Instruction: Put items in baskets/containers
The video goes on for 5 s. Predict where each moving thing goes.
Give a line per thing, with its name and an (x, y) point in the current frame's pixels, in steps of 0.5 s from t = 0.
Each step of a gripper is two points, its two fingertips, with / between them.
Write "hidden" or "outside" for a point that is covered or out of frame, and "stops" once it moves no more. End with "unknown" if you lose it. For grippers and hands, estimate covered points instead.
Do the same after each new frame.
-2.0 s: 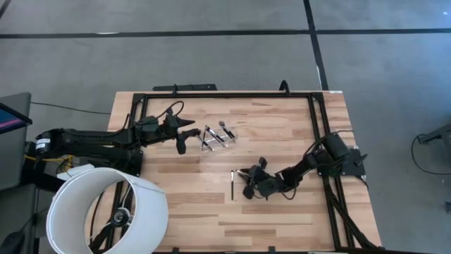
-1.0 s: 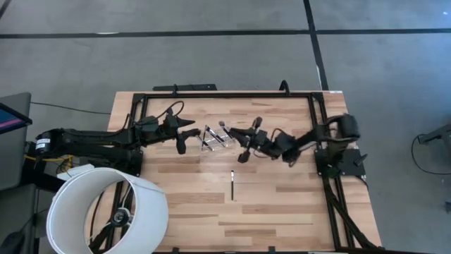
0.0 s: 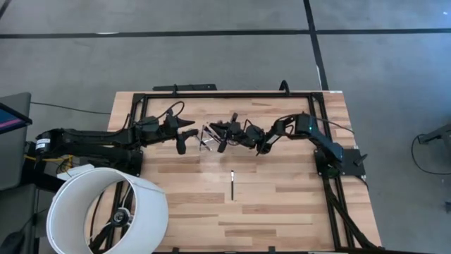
black makeup brush with white tip: (233, 186) (233, 186) (233, 186) (233, 186) (233, 186) (233, 186) (232, 185) (230, 175) (218, 148) (206, 130) (208, 134)
robot's left gripper: (194, 123)/(197, 129) (195, 123)/(197, 129) (195, 123)/(197, 129) (195, 125)/(197, 132) (199, 153)/(197, 160) (201, 149)/(200, 156) (201, 149)/(200, 156) (201, 149)/(200, 156) (201, 149)/(200, 156) (200, 150)/(199, 157) (198, 153)/(197, 159)
robot's right gripper: (210, 125)/(210, 125) (209, 127)/(210, 125) (204, 136)/(204, 133) (219, 157)/(221, 153) (231, 177)/(235, 174) (231, 173)/(234, 171) (228, 178)/(231, 175) (226, 175)/(226, 174) (215, 136)/(215, 136) (199, 123)/(199, 123) (201, 127)/(202, 125)

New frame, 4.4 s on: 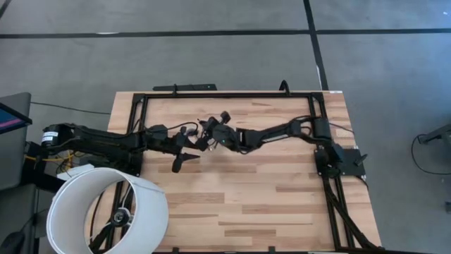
black makeup brush with white tip: (205, 129) (207, 133) (210, 135) stops
robot's left gripper: (201, 150)/(200, 156) (198, 152)/(197, 159) (198, 151)/(197, 157) (180, 138)/(180, 145) (178, 142)/(177, 149) stops
robot's right gripper: (200, 123)/(200, 123) (201, 125)/(202, 124) (202, 123)/(204, 119) (233, 130)/(234, 127) (261, 143)/(262, 140) (280, 145)/(280, 141) (284, 151)/(284, 148) (283, 158)/(282, 154) stops

